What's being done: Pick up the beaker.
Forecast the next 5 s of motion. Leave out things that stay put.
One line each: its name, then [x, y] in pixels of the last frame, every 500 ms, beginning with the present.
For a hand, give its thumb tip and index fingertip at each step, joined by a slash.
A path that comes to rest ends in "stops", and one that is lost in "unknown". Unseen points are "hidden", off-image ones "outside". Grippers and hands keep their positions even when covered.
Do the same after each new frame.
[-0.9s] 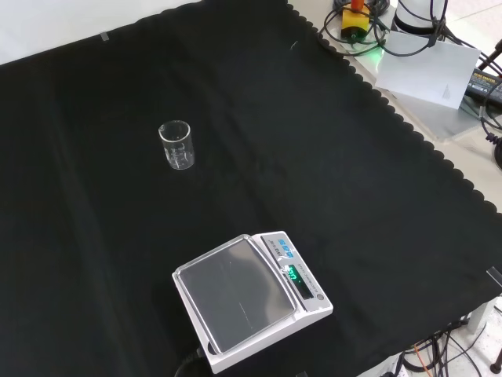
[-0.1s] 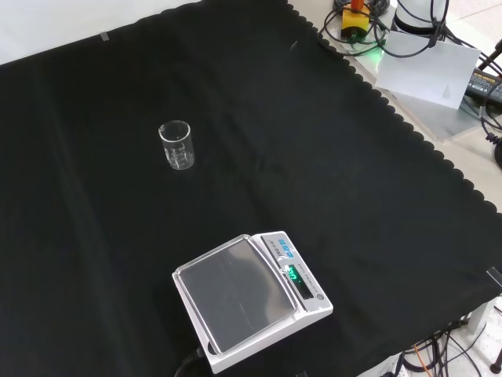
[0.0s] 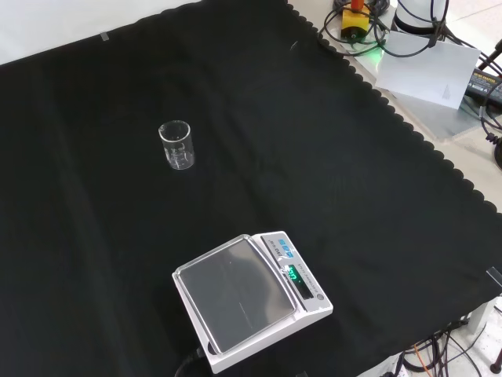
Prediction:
white five-fingered robot hand: outside outside outside outside [224, 53]/[144, 24] [213, 69]/[134, 42] [206, 90]/[129, 68] [195, 115]/[121, 99] [196, 132]/[124, 121] [200, 143]/[129, 135] [202, 152]/[133, 148]

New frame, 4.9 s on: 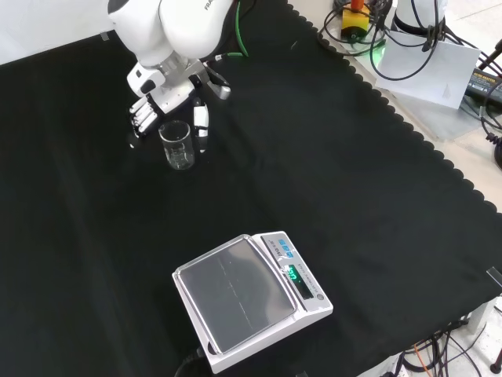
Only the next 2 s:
white five-fingered robot hand: [202, 151]/[132, 146] [202, 159]/[136, 157] [201, 158]/[143, 159] [197, 152]/[160, 149] [198, 159]/[161, 154]

